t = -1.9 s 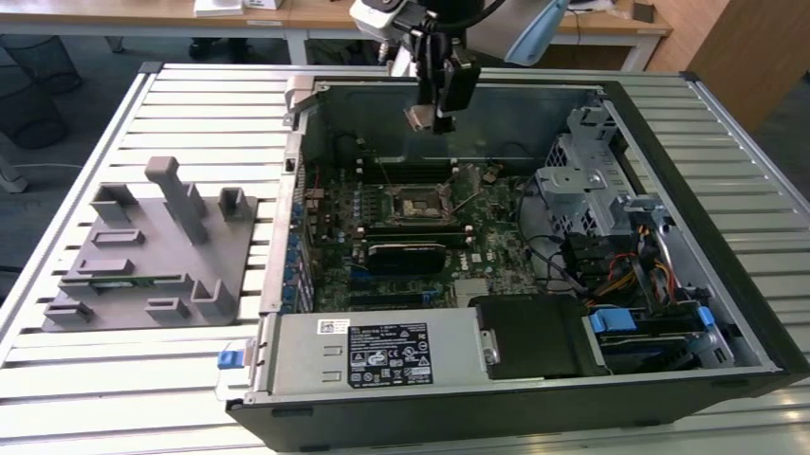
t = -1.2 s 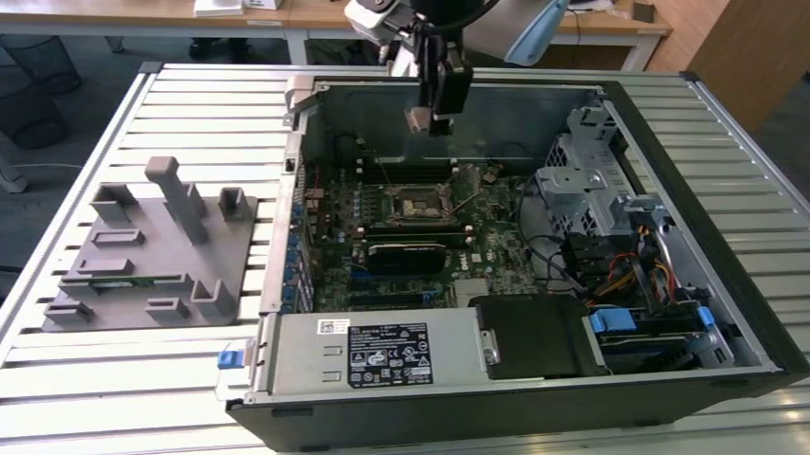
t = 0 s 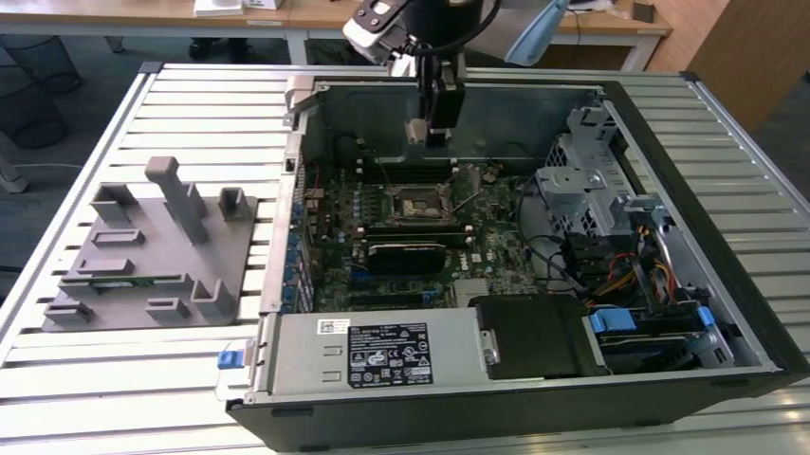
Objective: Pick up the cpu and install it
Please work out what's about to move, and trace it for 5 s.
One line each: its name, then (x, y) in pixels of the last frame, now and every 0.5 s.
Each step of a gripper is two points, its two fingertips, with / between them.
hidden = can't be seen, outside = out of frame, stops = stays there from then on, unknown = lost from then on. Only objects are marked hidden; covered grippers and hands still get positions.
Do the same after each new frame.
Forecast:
square silver CPU: (424, 130) (424, 131) (424, 132) (424, 133) (424, 135) (424, 137) (424, 141) (423, 146) (423, 151) stops
gripper: (433, 153)/(427, 130) (433, 154)/(427, 131) (433, 154)/(426, 131) (432, 155)/(426, 132) (432, 156)/(426, 133) (432, 159)/(426, 136) (431, 162)/(425, 139) (430, 167)/(425, 144) (430, 172)/(424, 149) stops

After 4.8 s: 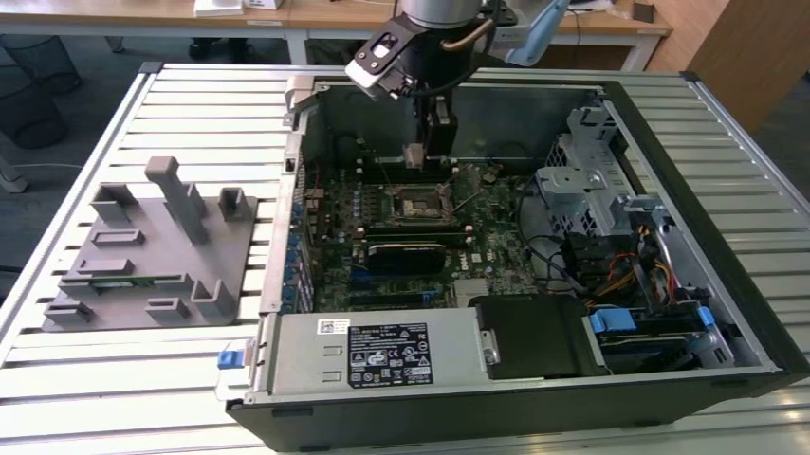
square silver CPU: (423, 155) (423, 159) (423, 162) (421, 166) (421, 168) (421, 170) (421, 172) (421, 175) (421, 178) stops
gripper: (429, 176)/(424, 153) (428, 180)/(423, 157) (428, 183)/(423, 160) (427, 186)/(422, 164) (427, 190)/(422, 167) (427, 191)/(422, 168) (427, 193)/(421, 170) (426, 196)/(421, 174) (426, 199)/(421, 176) (425, 203)/(420, 180) (426, 206)/(421, 183)

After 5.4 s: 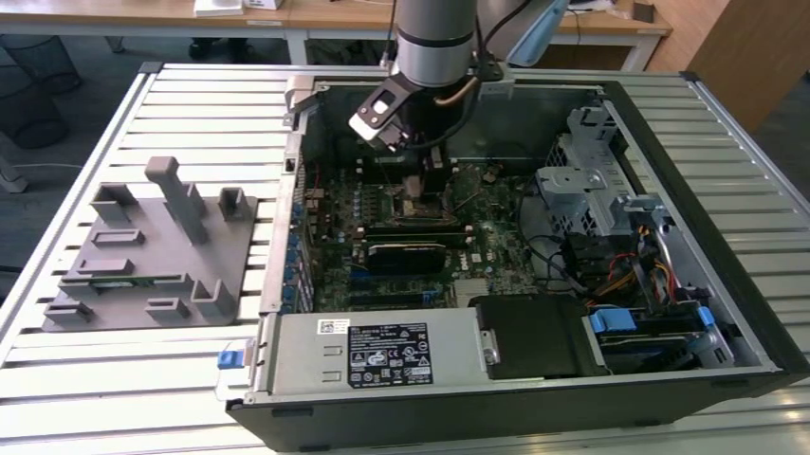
square silver CPU: (420, 186) (420, 189) (420, 192) (420, 195) (420, 198) stops

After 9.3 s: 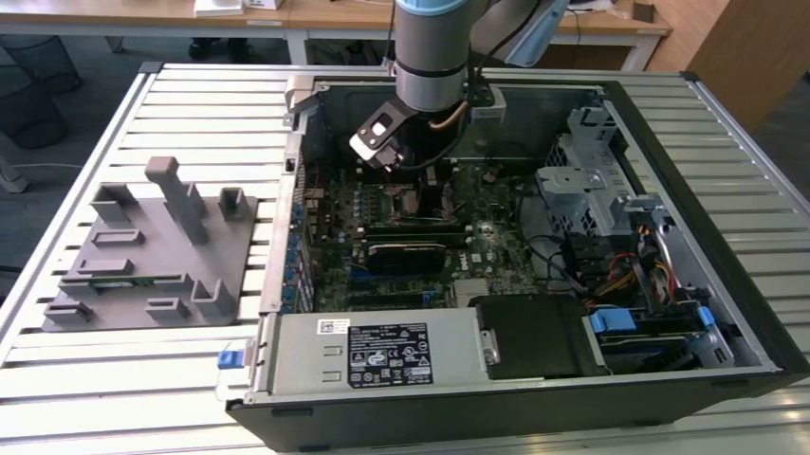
gripper: (423, 220)/(419, 195) (423, 217)/(420, 192) (422, 206)/(421, 196) (422, 201)/(422, 200) (422, 199)/(422, 199) stops

